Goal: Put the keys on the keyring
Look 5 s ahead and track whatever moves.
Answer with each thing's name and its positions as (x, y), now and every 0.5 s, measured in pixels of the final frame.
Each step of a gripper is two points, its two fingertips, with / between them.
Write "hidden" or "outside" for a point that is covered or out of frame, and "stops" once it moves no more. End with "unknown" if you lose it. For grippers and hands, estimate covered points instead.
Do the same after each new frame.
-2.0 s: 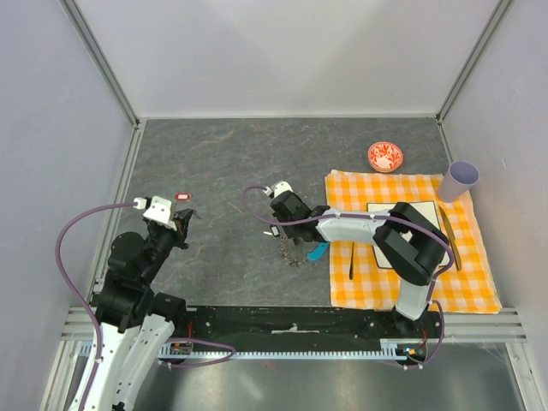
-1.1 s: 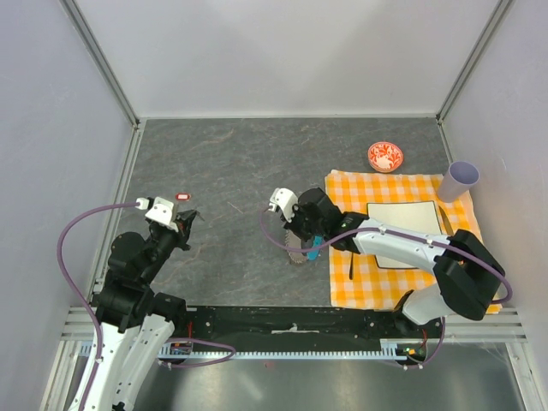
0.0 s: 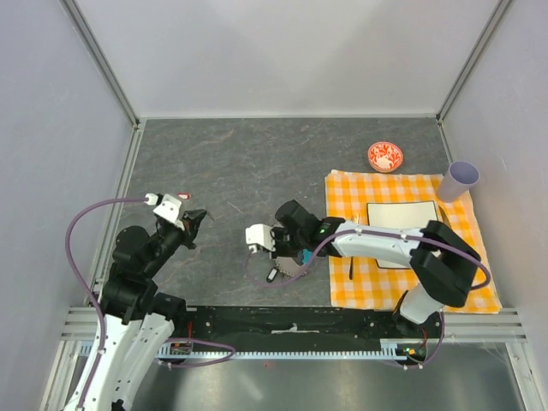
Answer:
large keyring with blue handle and keys: (293, 258) (287, 261) (284, 261) (284, 249) (286, 235) (287, 221) (287, 225) (281, 234) (283, 237) (290, 238) (291, 239)
robot's left gripper: (205, 210)/(205, 210) (193, 206)/(193, 206) (193, 206)/(193, 206) (194, 207)/(194, 207) (217, 212)/(217, 212) (222, 205)/(222, 205) (201, 202)/(201, 202) stops
robot's right gripper: (273, 249)/(273, 249) (261, 253)/(261, 253) (261, 253)/(261, 252) (263, 252)/(263, 252) (270, 237)/(270, 237) (284, 211)/(284, 211) (281, 227)/(281, 227) (263, 239)/(263, 238) (264, 242)/(263, 238) (270, 240)/(270, 233) (275, 237)/(275, 229)

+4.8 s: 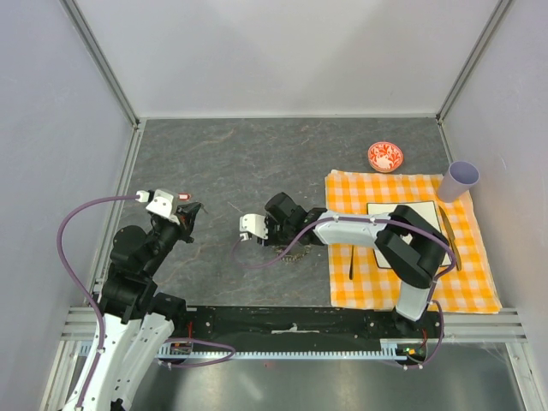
large keyring with blue handle and keys: (291, 239) (290, 238) (289, 237) (288, 234) (285, 225) (283, 216) (286, 213) (289, 217) (279, 226) (280, 228) (279, 234)
robot's left gripper: (199, 203)/(199, 203) (199, 203)/(199, 203) (199, 203)/(199, 203) (199, 203)/(199, 203) (203, 204)/(203, 204) (236, 213)/(236, 213) (257, 214)/(257, 214) (264, 218)/(264, 218) (265, 217)/(265, 217) (267, 219)/(267, 219) (260, 222)/(260, 222)
robot's right gripper: (273, 239)/(273, 231) (275, 237)/(275, 231) (272, 240)/(272, 235) (271, 239)/(271, 237) (271, 234)/(271, 234) (277, 212)/(277, 212) (283, 207)/(283, 207) (282, 206)/(282, 206) (279, 210)/(279, 210) (277, 214)/(277, 214) (277, 225)/(277, 225)

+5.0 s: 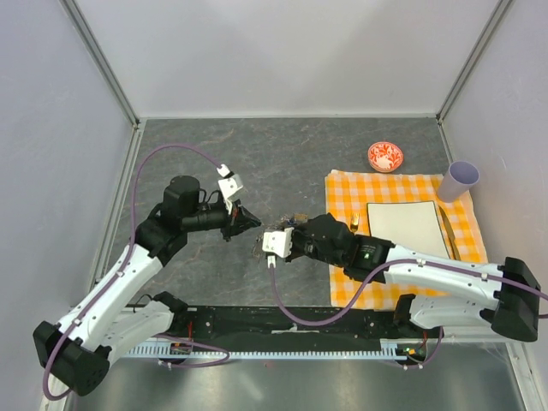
large keyring with blue handle and keys: (279, 235) (289, 235) (283, 242) (276, 238) (274, 241) (273, 244) (273, 247) (274, 248) (276, 249) (293, 241) (288, 239)
robot's left gripper: (260, 222)/(260, 222) (251, 208)/(251, 208) (261, 223)/(261, 223) (267, 232)/(267, 232) (267, 233)/(267, 233) (268, 234)/(268, 234) (267, 234)/(267, 234) (266, 233)/(266, 233) (267, 234)/(267, 234) (242, 212)/(242, 212) (216, 204)/(216, 204)
robot's right gripper: (278, 226)/(278, 226) (287, 226)/(287, 226) (282, 229)/(282, 229) (277, 230)/(277, 230) (276, 232)/(276, 232) (276, 232)/(276, 232) (278, 232)/(278, 232) (279, 233)/(279, 233) (278, 234)/(278, 234) (290, 230)/(290, 230) (265, 232)/(265, 232)

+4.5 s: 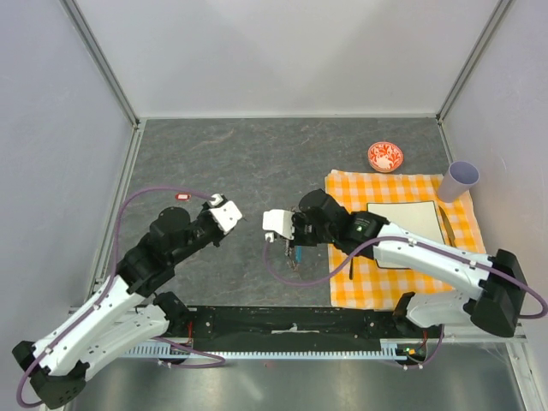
large keyring with blue handle and keys: (295, 241) (287, 239) (279, 238) (273, 237) (273, 237) (273, 236) (277, 234) (282, 231) (286, 228) (289, 224) (281, 235)
robot's left gripper: (240, 211)/(240, 211) (215, 203)/(215, 203) (214, 203)/(214, 203) (203, 200)/(203, 200) (187, 197)/(187, 197) (188, 197)/(188, 197) (189, 198)/(189, 198) (191, 198)/(191, 198) stops
robot's right gripper: (290, 230)/(290, 230) (264, 232)/(264, 232) (263, 224)/(263, 220) (261, 227)/(261, 215) (256, 250)/(253, 240) (255, 248)/(255, 245) (256, 243)/(256, 243) (262, 236)/(262, 236) (267, 224)/(267, 224) (269, 223)/(269, 223) (257, 246)/(257, 246)

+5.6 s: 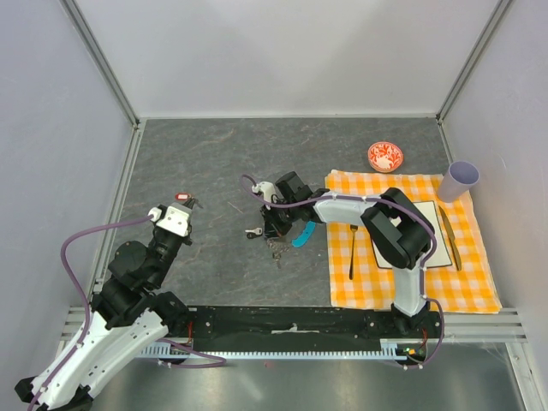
large keyring with blue handle and keys: (287, 229) (290, 225) (293, 221) (296, 217) (297, 216) (298, 217) (297, 218) (295, 219) (294, 220) (291, 220) (288, 219)
robot's right gripper: (266, 237)/(266, 237) (269, 224)/(269, 224) (273, 225)/(273, 225) (276, 221)/(277, 221) (282, 213)/(283, 211) (286, 216)/(289, 213) (282, 216)/(284, 214) (282, 219)/(285, 218) (277, 220)/(278, 220) (280, 215)/(282, 214) (292, 236)/(295, 236)

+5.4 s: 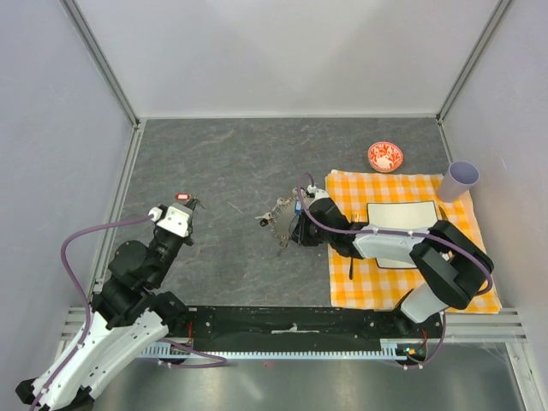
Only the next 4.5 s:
robot's right gripper: (291, 237)/(293, 237) (290, 238)/(292, 238) (290, 237)/(292, 237) (292, 235)/(295, 235) (291, 237)/(291, 237) (258, 244)/(258, 244) (300, 237)/(300, 237) (297, 236)/(297, 236) (300, 224)/(301, 224) (301, 239)/(301, 239)

